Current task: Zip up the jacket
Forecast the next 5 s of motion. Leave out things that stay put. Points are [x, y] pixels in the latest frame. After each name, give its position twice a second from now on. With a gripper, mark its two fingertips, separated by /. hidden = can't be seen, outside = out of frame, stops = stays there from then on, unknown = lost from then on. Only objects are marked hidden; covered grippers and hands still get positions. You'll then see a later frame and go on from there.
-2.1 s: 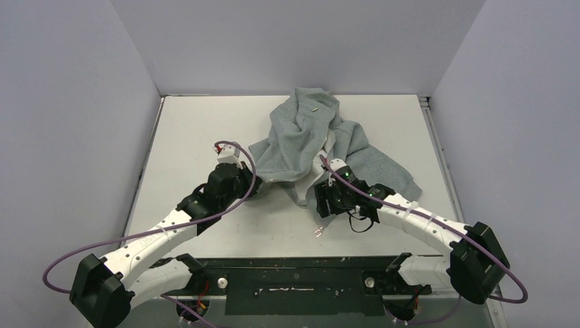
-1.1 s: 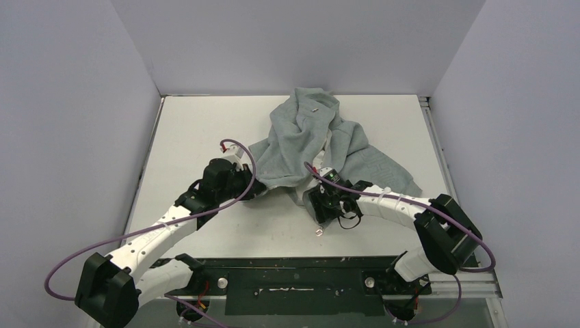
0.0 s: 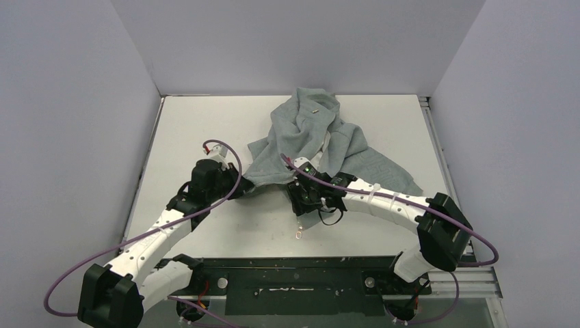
robot's left gripper: [252, 184]/[252, 184] [251, 183]/[251, 183] [250, 183]/[250, 183] [249, 183]/[249, 183] [249, 183]/[249, 183] [246, 184]/[247, 184] [248, 184]/[248, 184] [257, 174]/[257, 174] [261, 157]/[261, 157] [263, 146]/[263, 146] [274, 141]/[274, 141]
robot's right gripper: [294, 211]/[302, 207] [306, 220]/[318, 212] [303, 222]/[316, 214] [302, 223]/[315, 216] [301, 222]/[311, 216] [299, 216]/[302, 214] [303, 216]/[304, 216] [301, 213]/[302, 213] [300, 191]/[301, 191] [298, 163]/[299, 162] [301, 160]/[302, 159]

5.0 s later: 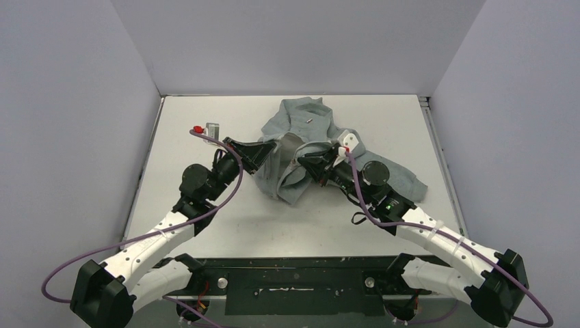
grey zip jacket: [328, 156] [328, 159] [329, 166] [334, 171] stops
robot's left gripper: [274, 142]/[274, 142] [281, 140]/[281, 140] [301, 146]/[302, 146] [319, 180]/[319, 180] [310, 174]/[310, 174] [310, 166]/[310, 166] [311, 170]/[311, 170] [313, 174]/[313, 174] [315, 176]/[315, 177] [317, 179]/[317, 179] [321, 181]/[321, 181]
robot's right gripper: [300, 160]/[301, 159] [309, 159]/[310, 158] [337, 160]/[338, 159] [350, 165]/[351, 165] [346, 176]/[347, 176] [333, 178]/[334, 178] [332, 179]/[333, 178] [332, 178]/[333, 177] [332, 177]/[333, 177] [332, 177]/[333, 176] [334, 173]/[335, 172]

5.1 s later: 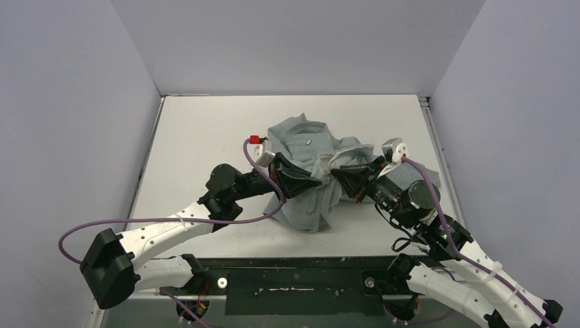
robot's left gripper: [322, 181]/[322, 181] [324, 181]/[324, 181] [326, 187]/[326, 187] [318, 173]/[318, 173] [311, 163]/[311, 164] [311, 164]/[311, 164] [312, 164]/[312, 164] [314, 167]/[314, 167] [315, 167]/[315, 168] [311, 164]/[311, 164] [311, 164]/[311, 164]
robot's right gripper: [335, 172]/[336, 172] [340, 171]/[341, 170] [350, 167]/[351, 166] [347, 172]/[348, 171] [335, 169]/[336, 168] [333, 165]/[334, 165] stops

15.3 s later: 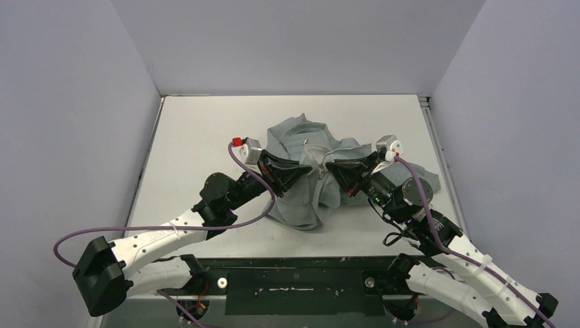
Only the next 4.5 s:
robot's left gripper: [311, 165]/[311, 165] [312, 168]/[312, 168] [314, 168]/[314, 168] [315, 168]/[315, 168] [316, 167]/[316, 168] [316, 167]/[316, 167] [315, 168]/[315, 168] [316, 170]/[316, 170] [320, 173]/[320, 173] [321, 179]/[321, 179]

